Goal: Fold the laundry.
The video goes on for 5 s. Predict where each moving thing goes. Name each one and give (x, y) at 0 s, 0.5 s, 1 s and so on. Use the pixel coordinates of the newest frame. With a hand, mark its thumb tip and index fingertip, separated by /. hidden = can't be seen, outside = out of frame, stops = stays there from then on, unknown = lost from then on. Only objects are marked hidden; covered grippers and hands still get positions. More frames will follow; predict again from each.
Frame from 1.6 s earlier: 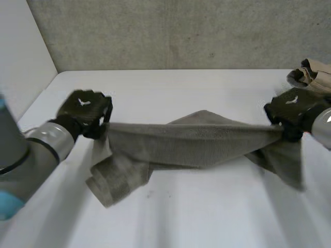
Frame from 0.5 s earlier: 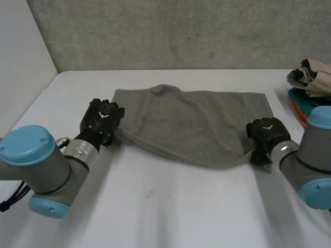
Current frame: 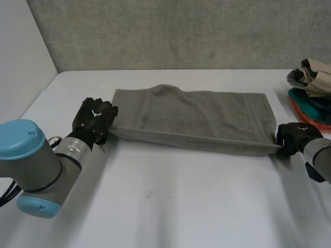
gray towel: (194, 121) (195, 126) (196, 131) (195, 131) (191, 140) (200, 154) (202, 144) (212, 147) (222, 150) (212, 144) (203, 149)
left robot hand: (107, 134)/(112, 123) (106, 149)/(113, 132) (105, 164)/(113, 141) (100, 156)/(104, 144) (78, 151)/(84, 140) (102, 131)/(108, 118) (127, 111)/(137, 90) (120, 124)/(130, 91) (113, 136)/(124, 93) (90, 126)/(97, 74) (89, 138)/(95, 88)
right robot hand: (281, 153)/(279, 143) (285, 155)/(281, 142) (290, 156)/(282, 142) (291, 159)/(282, 144) (295, 165)/(284, 151) (285, 149)/(276, 138) (273, 122)/(265, 101) (296, 129)/(290, 111) (319, 136)/(314, 121) (180, 132)/(162, 111) (180, 146)/(167, 121)

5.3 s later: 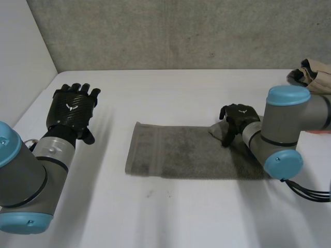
gray towel: (202, 150) (190, 147) (181, 150) (181, 150) (181, 150) (176, 153) (167, 153) (164, 154) (164, 154) (163, 150) (162, 145)
left robot hand: (90, 141)/(97, 91) (89, 137)/(96, 86) (109, 134)/(118, 84) (149, 138)/(161, 98) (135, 129)/(142, 97) (118, 123)/(126, 72) (146, 126)/(151, 74) (143, 174)/(151, 130) (173, 142)/(206, 90) (171, 143)/(204, 92) (168, 145)/(202, 95)
right robot hand: (226, 144)/(221, 118) (195, 115)/(189, 101) (166, 176)/(144, 137) (234, 174)/(224, 142) (229, 164)/(218, 140) (202, 142)/(189, 120) (190, 147)/(179, 101) (197, 160)/(183, 121) (176, 191)/(155, 150) (172, 182)/(153, 145) (168, 173)/(151, 140)

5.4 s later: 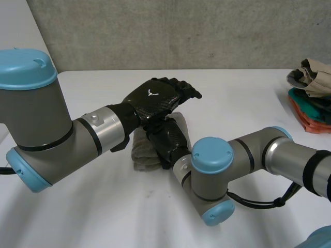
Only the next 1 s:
gray towel: (161, 142) (219, 93) (253, 65)
left robot hand: (167, 146)/(200, 97) (160, 136)/(192, 87) (156, 131)/(187, 81)
right robot hand: (164, 166)/(149, 135) (225, 100)/(214, 71) (261, 59)/(253, 32)

